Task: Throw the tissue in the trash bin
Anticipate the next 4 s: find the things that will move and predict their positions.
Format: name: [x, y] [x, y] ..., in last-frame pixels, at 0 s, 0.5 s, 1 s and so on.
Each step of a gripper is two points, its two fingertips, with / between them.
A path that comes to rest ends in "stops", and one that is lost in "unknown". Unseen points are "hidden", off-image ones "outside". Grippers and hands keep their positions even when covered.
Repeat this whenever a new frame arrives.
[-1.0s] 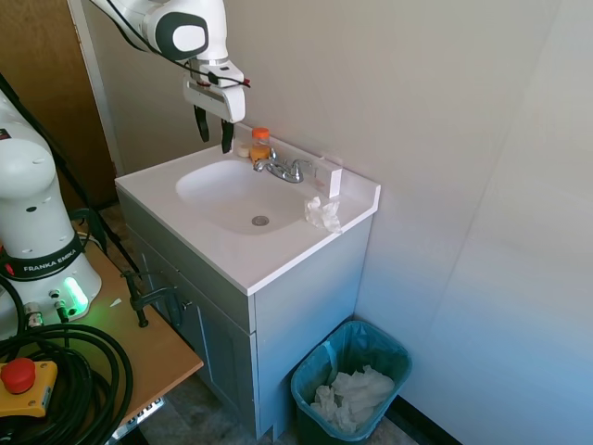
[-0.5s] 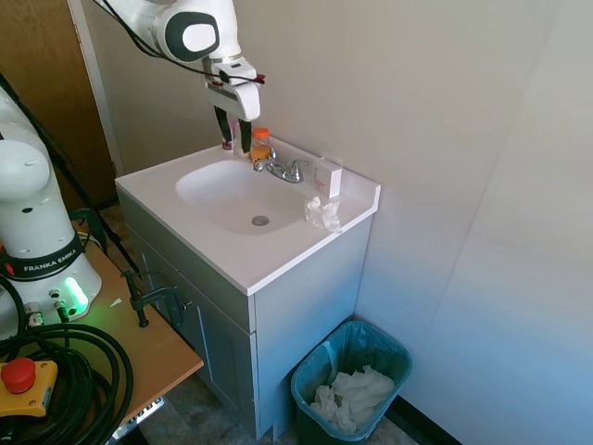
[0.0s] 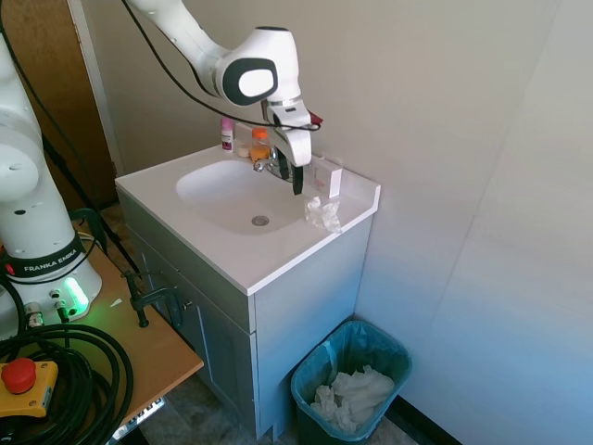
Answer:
crumpled white tissue: [322, 215] [322, 215] [322, 215] [321, 216] [334, 230] [351, 247] [367, 273] [369, 293] [357, 324]
robot gripper: [285, 179]/[297, 195] [309, 197]/[318, 216] [312, 201]/[320, 221] [313, 213]/[316, 220] [326, 229]/[328, 232] [343, 244]/[344, 247] [359, 270]/[360, 273] [363, 286]/[364, 289] [363, 279]/[367, 290]

